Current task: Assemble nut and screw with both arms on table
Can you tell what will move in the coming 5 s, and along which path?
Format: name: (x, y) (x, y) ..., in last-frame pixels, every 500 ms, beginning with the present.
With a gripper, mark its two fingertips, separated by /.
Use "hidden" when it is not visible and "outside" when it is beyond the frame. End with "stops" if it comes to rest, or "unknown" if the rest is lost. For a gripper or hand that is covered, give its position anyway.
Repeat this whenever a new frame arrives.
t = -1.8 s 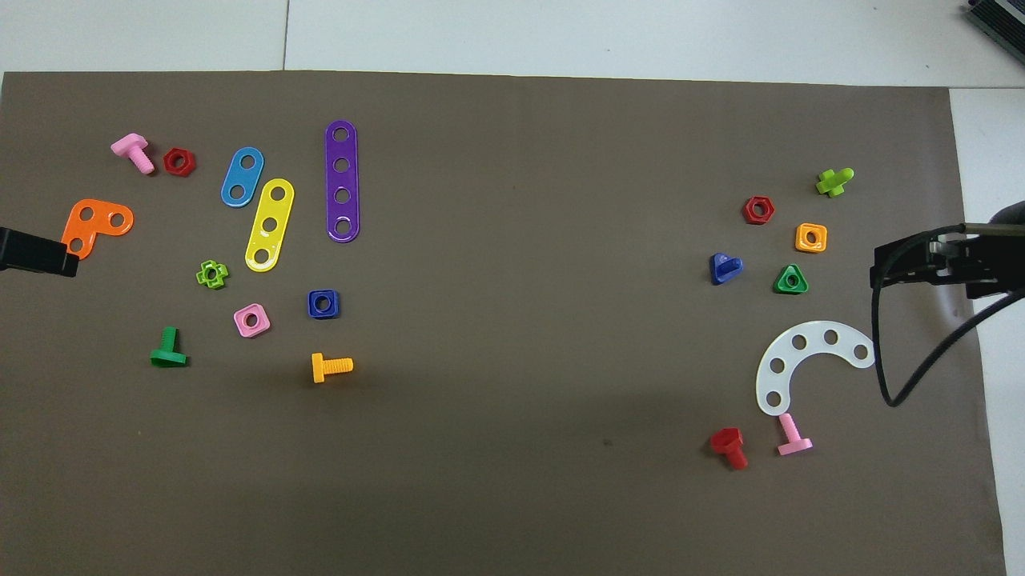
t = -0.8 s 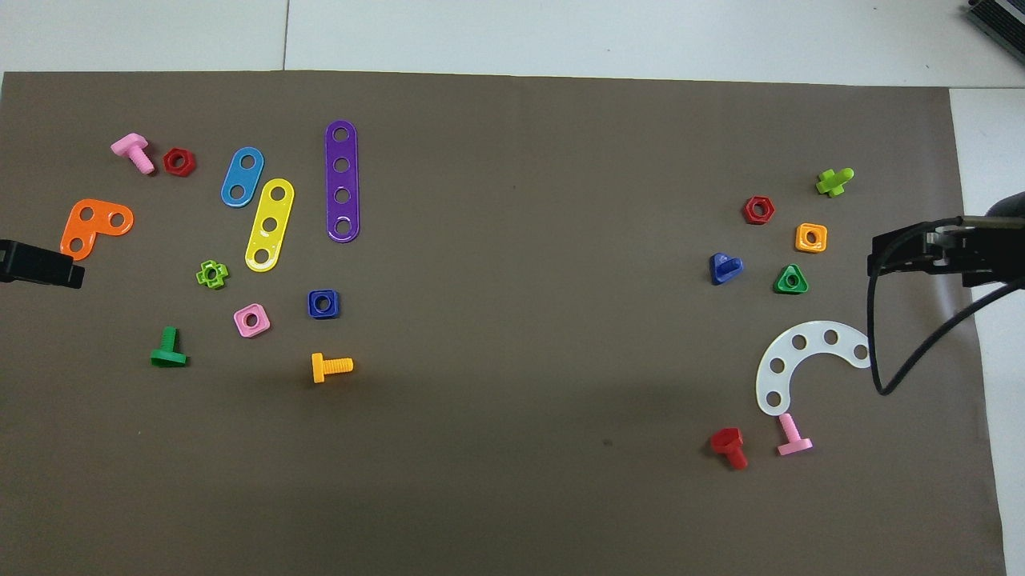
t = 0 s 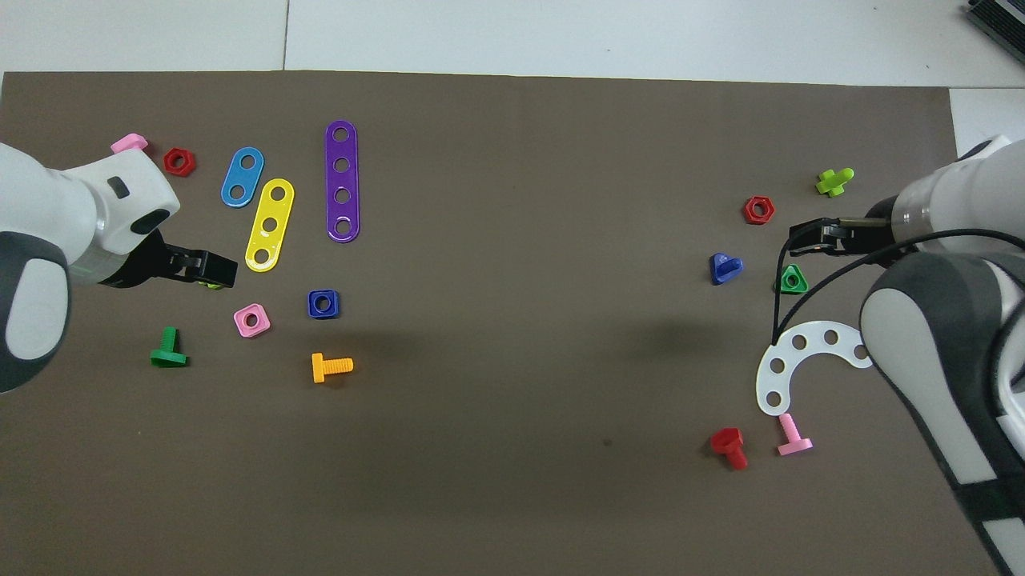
blue square nut: (323, 304) (323, 304) (323, 304) (321, 306) (312, 298) (296, 277) (280, 260) (296, 246) (356, 243) (438, 257) (494, 276)
blue triangular-head screw: (725, 269) (725, 269) (725, 269) (725, 269) (710, 264) (667, 257) (639, 254) hidden (511, 285) stops
robot's left gripper: (251, 270)/(184, 265) (304, 277)/(248, 278) (341, 287)/(293, 289) (330, 297)/(303, 298) (330, 292)/(303, 293) (302, 259)/(271, 261) (287, 242)/(256, 246) (306, 237)/(275, 242) (366, 227)/(336, 235) (466, 247)/(437, 256) (510, 267)/(482, 276)
robot's right gripper: (847, 247)/(781, 241) (764, 243)/(711, 242) (750, 253)/(707, 253) (746, 257)/(715, 258) (735, 261)/(724, 262) (654, 246)/(643, 244) (553, 256)/(542, 253) (521, 278)/(510, 275) (552, 269)/(507, 254) (708, 229)/(646, 204) (837, 225)/(766, 207)

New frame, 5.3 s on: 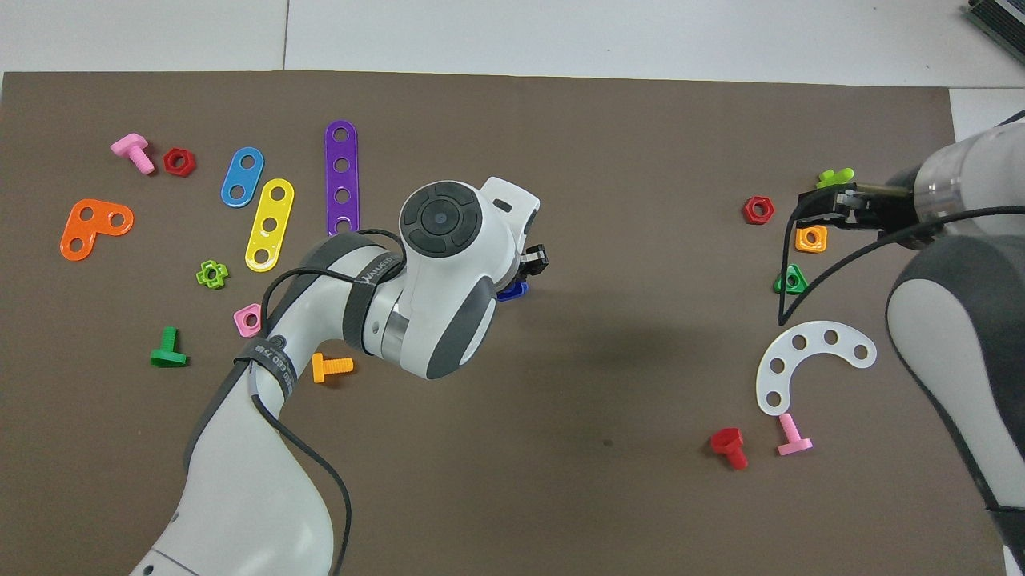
robot's left gripper: (519, 272)/(491, 281) (519, 268)/(492, 276) (521, 280)/(495, 288) (520, 281)/(489, 290) (511, 258)/(455, 274) (349, 220)/(283, 224) (163, 241)/(91, 230) (98, 256)/(15, 247) (98, 235)/(13, 227) (91, 235)/(5, 228) (42, 239)/outside
robot's right gripper: (878, 232)/(803, 218) (934, 247)/(850, 244) (924, 257)/(840, 260) (925, 257)/(842, 259) (925, 257)/(842, 259) (925, 257)/(842, 259) (925, 257)/(842, 259) (925, 257)/(841, 259) (934, 259)/(848, 257) (937, 260)/(850, 256) (943, 260)/(857, 255)

